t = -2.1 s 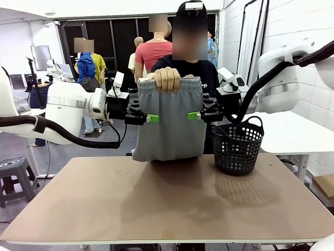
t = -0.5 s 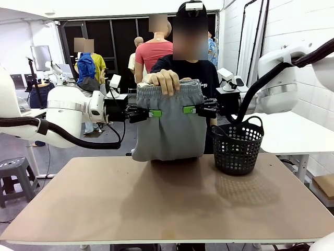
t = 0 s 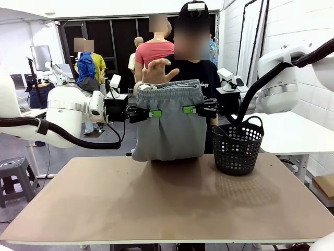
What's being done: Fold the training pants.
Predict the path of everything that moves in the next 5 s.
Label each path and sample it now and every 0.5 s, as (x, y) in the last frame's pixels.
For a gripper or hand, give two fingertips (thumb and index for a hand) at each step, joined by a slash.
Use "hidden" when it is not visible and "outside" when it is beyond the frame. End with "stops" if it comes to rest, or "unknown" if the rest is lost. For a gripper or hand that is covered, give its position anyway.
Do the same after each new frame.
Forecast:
gray training pants: (170, 121) (170, 121) (170, 121) (170, 121) (171, 121) (171, 121) (170, 121) (170, 122) (170, 127) (170, 129) (170, 132)

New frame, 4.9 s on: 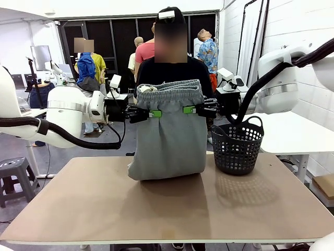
gray training pants: (170, 132) (170, 132) (170, 133) (170, 132) (170, 133) (170, 134) (170, 135) (170, 136) (170, 138) (170, 140) (170, 141)
hand on the left: outside outside outside outside outside outside outside (152, 82)/(156, 83) (155, 81)/(156, 79) (158, 81)/(157, 75) (162, 82)/(161, 76)
hand on the right: outside outside outside outside outside outside outside (197, 81)/(195, 82) (192, 83)/(190, 86) (188, 84)/(185, 90) (184, 85)/(181, 92)

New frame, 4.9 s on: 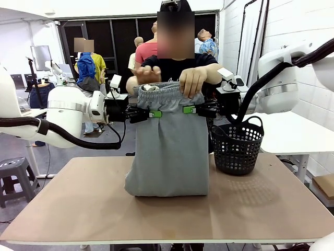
hand on the left: (160, 80)/(158, 72) (171, 88)/(172, 89) (178, 91)/(180, 98) (177, 89)/(177, 97) (177, 89)/(176, 97) (177, 89)/(176, 96) (176, 88)/(176, 96) (177, 89)/(176, 97) (177, 90)/(176, 97) stops
hand on the right: (184, 85)/(181, 93) (184, 86)/(182, 91) (187, 84)/(184, 87) (207, 70)/(210, 69) outside outside outside outside outside outside outside
robot's left gripper: (162, 113)/(162, 113) (162, 113)/(162, 113) (162, 113)/(162, 113) (162, 113)/(162, 113) (162, 113)/(162, 113) (162, 113)/(162, 113) (162, 113)/(162, 113) (162, 114)/(162, 112) (159, 117)/(162, 110) (156, 119)/(160, 108) (153, 120)/(157, 109)
robot's right gripper: (183, 109)/(183, 110) (183, 109)/(183, 110) (183, 109)/(183, 109) (183, 109)/(183, 109) (183, 109)/(183, 109) (183, 109)/(183, 109) (183, 109)/(183, 109) (182, 108)/(184, 110) (183, 105)/(187, 113) (184, 104)/(190, 114) (186, 104)/(192, 114)

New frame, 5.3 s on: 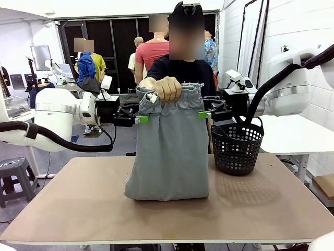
hand on the left: (178, 92)/(177, 100) (178, 92)/(177, 100) (182, 92)/(181, 100) (184, 93)/(182, 101) (185, 93)/(183, 101) (184, 93)/(182, 101) (183, 93)/(182, 101) (183, 93)/(182, 101) (184, 93)/(183, 102) stops
robot's left gripper: (149, 120)/(152, 108) (148, 120)/(148, 108) (149, 117)/(147, 105) (149, 117)/(147, 105) (151, 121)/(151, 108) (152, 127)/(154, 114) (158, 123)/(160, 111) (163, 121)/(165, 111) (170, 119)/(172, 114) (170, 117)/(170, 116) (169, 115)/(169, 114)
robot's right gripper: (192, 105)/(197, 114) (198, 102)/(201, 113) (198, 102)/(198, 114) (196, 104)/(197, 115) (193, 110)/(197, 119) (191, 110)/(196, 120) (184, 110)/(188, 120) (179, 108)/(182, 118) (178, 109)/(180, 116) (178, 112)/(179, 114) (178, 113)/(178, 113)

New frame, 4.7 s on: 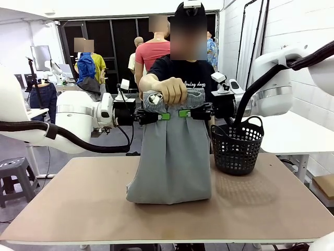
gray training pants: (173, 149) (172, 149) (172, 149) (172, 149) (172, 149) (172, 149) (172, 149) (172, 149) (172, 149) (172, 149) (170, 140)
black perforated basket: (237, 147) (237, 147) (237, 147) (237, 147) (237, 147) (237, 147) (237, 147) (237, 147) (235, 144) (233, 141) (246, 133)
hand on the left: (183, 94)/(183, 104) (183, 92)/(186, 100) (184, 88)/(191, 90) outside outside outside outside outside outside outside outside
hand on the right: outside outside outside outside outside outside outside (221, 130)/(226, 132) (219, 127)/(225, 131) (218, 124)/(223, 129) (231, 117)/(233, 124)

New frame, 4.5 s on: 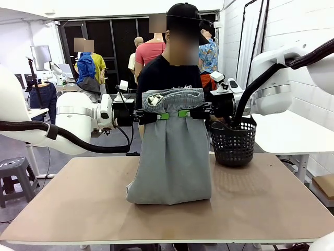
gray training pants: (172, 149) (170, 140) (168, 131) (165, 121) (164, 128) (163, 135) (163, 145) (164, 157) (163, 161) (163, 173) (162, 181)
black perforated basket: (233, 141) (246, 133) (258, 126) (270, 118) stops
hand on the right: (218, 124)/(223, 129) (231, 117)/(233, 124) (244, 111)/(244, 118) (258, 104)/(255, 113) outside outside outside outside outside outside outside
robot's left gripper: (169, 115)/(169, 115) (169, 116)/(169, 115) (164, 107)/(164, 106) (163, 82)/(163, 81) (161, 81)/(160, 80) (161, 101)/(160, 100) (159, 119)/(159, 118) (158, 139)/(158, 139) (158, 142)/(158, 142) (157, 151)/(157, 151) (158, 167)/(158, 167)
robot's right gripper: (178, 113)/(178, 114) (178, 113)/(178, 114) (172, 104)/(172, 105) (168, 79)/(168, 80) (165, 80)/(165, 81) (166, 102)/(167, 103) (167, 119)/(168, 119) (169, 139)/(169, 139) (167, 140)/(168, 140) (167, 150)/(167, 149) (167, 166)/(167, 165)

